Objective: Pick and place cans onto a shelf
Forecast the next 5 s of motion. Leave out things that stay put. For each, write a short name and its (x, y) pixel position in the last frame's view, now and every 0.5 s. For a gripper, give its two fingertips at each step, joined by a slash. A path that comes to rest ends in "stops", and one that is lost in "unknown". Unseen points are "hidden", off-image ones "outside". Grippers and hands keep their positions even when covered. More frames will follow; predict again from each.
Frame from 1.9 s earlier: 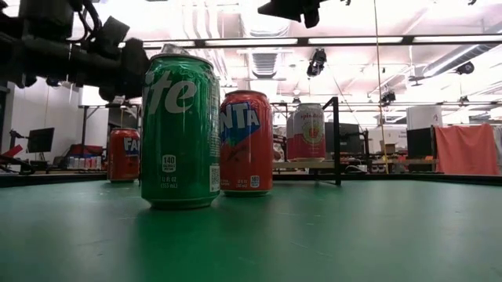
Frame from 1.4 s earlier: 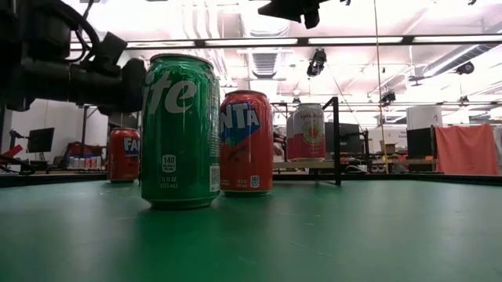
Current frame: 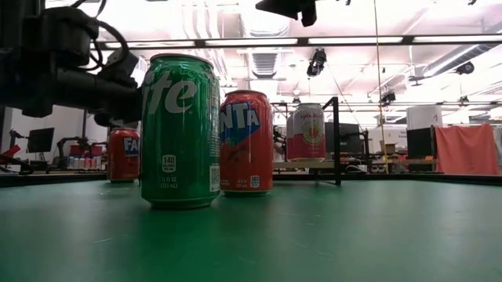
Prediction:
blue and silver Red Bull can: hidden (173, 81) (169, 63) (166, 56) (167, 55) (168, 54) (170, 50) (174, 45) (180, 44) (187, 42) (192, 32)
robot's left gripper: (165, 110)/(178, 106) (174, 95)/(188, 90) (167, 60)/(179, 53) (165, 53)/(177, 48) (165, 53)/(178, 46) (164, 53)/(179, 46) (164, 48)/(181, 39) (162, 42)/(179, 33) (150, 32)/(170, 23) outside (165, 4)/outside
robot's right gripper: outside/(254, 6) (219, 10)/(230, 21) (188, 29)/(205, 40) (165, 20)/(186, 35) (155, 27)/(172, 38) (158, 28)/(171, 36) (159, 29)/(172, 37) (164, 21)/(177, 30) (174, 18)/(186, 26) (180, 17)/(187, 27) (183, 3)/(188, 17)

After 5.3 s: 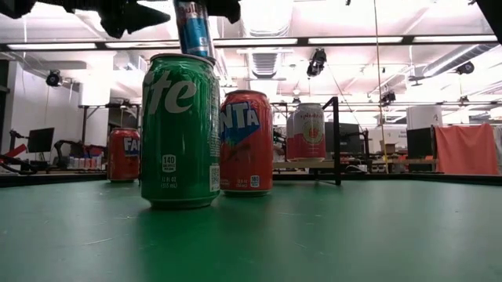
blue and silver Red Bull can: (195, 26) (185, 25) (176, 23) (164, 38) (153, 70) (151, 89) (155, 97) hidden hidden hidden hidden
robot's left gripper: (170, 16)/outside (178, 21)/(181, 2) (179, 16)/(182, 5) (169, 43)/(175, 37) (154, 76)/(161, 71) (152, 90)/(160, 86) (157, 101)/(165, 97) (154, 112)/(164, 109) (155, 114)/(168, 111) (154, 120)/(168, 119) (161, 120)/(174, 119)
robot's right gripper: outside/(186, 9) outside outside outside outside outside outside/(223, 5) stops

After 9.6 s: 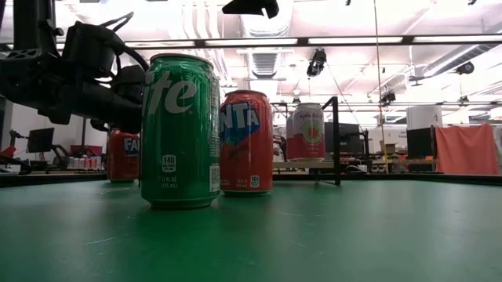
robot's left gripper: (158, 124)/(173, 125) (156, 125)/(174, 125) (156, 125)/(174, 125) (155, 125)/(175, 124) (157, 121)/(174, 119) (160, 116)/(178, 116) (159, 121)/(178, 120) (158, 121)/(179, 119) (157, 120)/(179, 117) stops
robot's right gripper: outside/(223, 11) outside/(223, 11) outside/(223, 11) outside/(223, 11) outside/(223, 11) (219, 13)/(229, 29) stops

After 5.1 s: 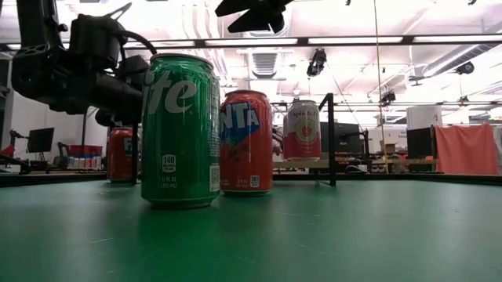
robot's left gripper: (157, 115)/(179, 112) (157, 111)/(179, 108) (157, 106)/(178, 101) (156, 100)/(177, 93) (155, 80)/(175, 71) (160, 46)/(175, 42) (160, 101)/(162, 103) (167, 109)/(167, 109) (166, 113)/(166, 113) stops
robot's right gripper: (219, 14)/(229, 29) (218, 14)/(229, 29) (218, 14)/(229, 29) (218, 13)/(229, 29) (217, 11)/(228, 27) (217, 10)/(227, 26) (230, 33)/(240, 48) (247, 52)/(256, 64) (253, 57)/(261, 69) (263, 65)/(271, 77) (334, 106)/(343, 107)

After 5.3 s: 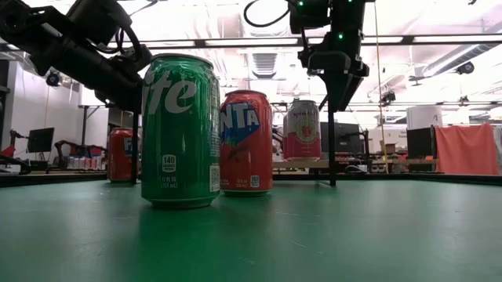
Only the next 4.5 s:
robot's left gripper: (165, 113)/(165, 113) (165, 113)/(165, 113) (167, 109)/(167, 109) (165, 53)/(165, 53) (160, 79)/(160, 79) (162, 92)/(162, 92) (155, 99)/(155, 99) (155, 103)/(155, 103) (155, 101)/(155, 101) (160, 78)/(160, 78)
robot's right gripper: (335, 111)/(341, 110) (334, 114)/(339, 113) (333, 108)/(339, 109) (324, 95)/(329, 98) (322, 95)/(326, 97) (319, 94)/(323, 96) (319, 94)/(323, 96) (319, 94)/(323, 96) (319, 94)/(323, 96) (317, 86)/(320, 89)

